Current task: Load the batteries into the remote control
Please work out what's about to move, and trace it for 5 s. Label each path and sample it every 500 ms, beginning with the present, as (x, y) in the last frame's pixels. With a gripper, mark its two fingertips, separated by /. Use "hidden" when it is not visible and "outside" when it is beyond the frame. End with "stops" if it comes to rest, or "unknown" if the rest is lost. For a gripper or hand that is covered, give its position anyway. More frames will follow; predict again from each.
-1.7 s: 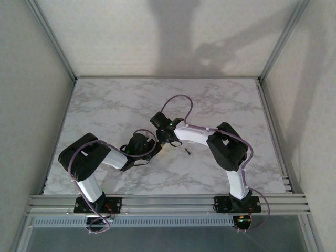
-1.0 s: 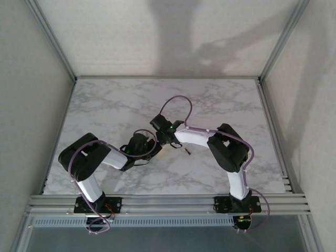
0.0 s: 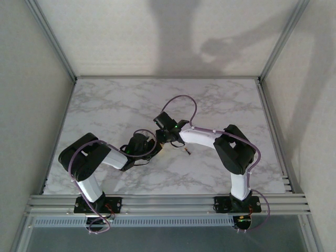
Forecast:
robot's left gripper: (162, 147)/(162, 147) (162, 147)/(162, 147) (162, 147)/(162, 147) (162, 147)/(162, 147) (162, 147)/(162, 147) (162, 147)/(162, 147) (162, 147)/(162, 147) (148, 140)/(151, 138) (145, 138)/(146, 137) stops
robot's right gripper: (160, 137)/(165, 136) (162, 138)/(167, 137) (165, 134)/(168, 134) (165, 137)/(168, 136) (165, 138)/(168, 137) (164, 138)/(166, 137) (163, 137)/(167, 137) (169, 130)/(175, 129) (165, 141)/(173, 139) (162, 141)/(171, 139) (161, 141)/(170, 139)

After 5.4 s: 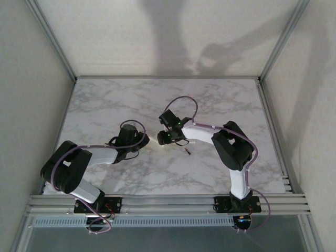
white remote control: (153, 138) (156, 137) (158, 136) (159, 133) (160, 133) (159, 133) stops
black and copper battery: hidden hidden (160, 143) (155, 141) (152, 139) (151, 139) (151, 139) (151, 139) (151, 139) hidden hidden
robot's left gripper: (146, 139)/(147, 138) (146, 139)/(147, 138) (149, 137)/(150, 136) (155, 127)/(156, 126) (158, 125)/(160, 125) (153, 125)/(157, 124) (149, 129)/(153, 128) (136, 138)/(138, 137) (134, 146)/(136, 145) stops
robot's right gripper: (162, 141)/(169, 139) (162, 138)/(171, 136) (169, 140)/(178, 138) (175, 145)/(182, 143) (181, 148)/(187, 146) (183, 151)/(189, 149) (186, 149)/(187, 149) (171, 140)/(171, 140) (151, 137)/(151, 137) (149, 136)/(149, 136) (148, 136)/(148, 135)

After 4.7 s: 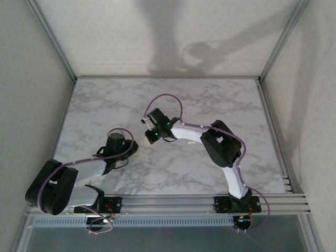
robot's left gripper: (134, 146)/(136, 144) (134, 146)/(136, 144) (134, 147)/(136, 145) (134, 146)/(136, 144) (134, 135)/(134, 134) (134, 131)/(134, 131) stops
robot's right gripper: (148, 136)/(148, 136) (147, 136)/(148, 135) (148, 136)/(148, 136) (147, 138)/(153, 135) (151, 135)/(163, 136) (147, 136)/(160, 143) (145, 134)/(156, 142) stops

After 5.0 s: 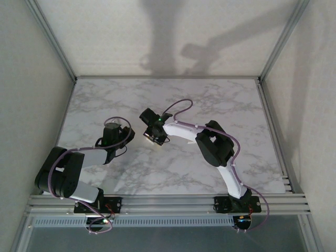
robot's right gripper: (150, 136)/(158, 141) (149, 137)/(158, 141) (150, 137)/(158, 140) (150, 137)/(158, 141) (148, 136)/(159, 140) (149, 136)/(159, 140) (150, 137)/(158, 140) (150, 137)/(159, 141) (152, 138)/(162, 141) (156, 139)/(164, 141) (156, 139)/(164, 141)

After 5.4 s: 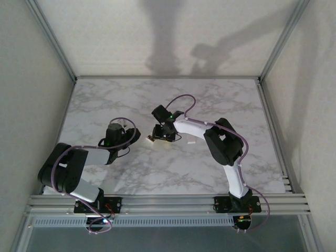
black and copper battery: (150, 139) (151, 138) hidden hidden hidden hidden hidden (164, 137) stops
black and copper battery: (151, 137) (152, 137) hidden hidden hidden hidden hidden (163, 135) stops
white battery cover: (191, 139) (191, 139) (191, 139) (191, 139) (191, 139) hidden hidden hidden (175, 146) (175, 146) hidden
robot's left gripper: (137, 133)/(139, 131) (138, 134)/(141, 132) (139, 136)/(143, 134) (150, 138)/(154, 136) (163, 139)/(167, 138) (150, 131)/(154, 129) (136, 131)/(142, 128) (136, 131)/(142, 128) (136, 131)/(142, 128) (135, 133)/(141, 130) (132, 132)/(140, 128)
robot's right gripper: (156, 137)/(165, 139) (160, 124)/(170, 128) (150, 114)/(159, 116) (161, 121)/(172, 122) (186, 135)/(198, 136) (178, 139)/(190, 142) (173, 144)/(186, 143) (175, 144)/(188, 138) (176, 144)/(186, 138) (178, 143)/(184, 139) (172, 144)/(182, 138)

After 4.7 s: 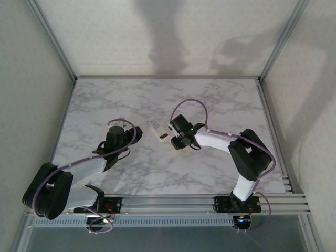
robot's left gripper: (133, 132)/(139, 129) (131, 133)/(142, 127) (130, 133)/(142, 127) (129, 133)/(142, 127) (129, 132)/(142, 126) (129, 132)/(142, 126) (129, 132)/(142, 126) (129, 132)/(142, 126) (129, 132)/(142, 126) (128, 132)/(141, 126) (123, 131)/(135, 123)
robot's right gripper: (176, 143)/(182, 139) (172, 142)/(182, 135) (174, 142)/(184, 135) (173, 143)/(182, 137) (174, 147)/(181, 142) (172, 148)/(183, 141) (173, 147)/(184, 140) (171, 150)/(181, 143) (172, 150)/(180, 144) (167, 142)/(176, 136) (164, 141)/(172, 135)

